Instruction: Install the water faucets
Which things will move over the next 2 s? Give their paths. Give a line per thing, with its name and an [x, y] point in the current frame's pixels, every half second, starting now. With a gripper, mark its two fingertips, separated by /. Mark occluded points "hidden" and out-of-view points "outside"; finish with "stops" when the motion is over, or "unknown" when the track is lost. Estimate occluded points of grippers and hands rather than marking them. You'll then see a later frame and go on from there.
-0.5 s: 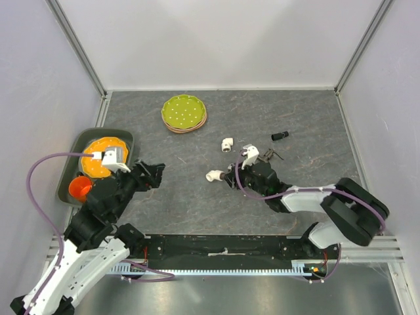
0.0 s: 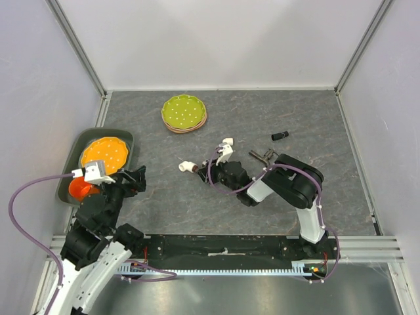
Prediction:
brown faucet with white elbow fitting: [197, 171] [200, 168] [202, 166] stops
robot's left gripper: [124, 169]/[143, 165] [122, 169]/[141, 164] [120, 168]/[139, 163] [117, 167]/[136, 161] [112, 168]/[132, 160]
robot's right gripper: [197, 170]/[203, 168] [198, 167]/[214, 161] [227, 146]/[247, 143] [278, 141]/[303, 145] [322, 142]/[348, 151]

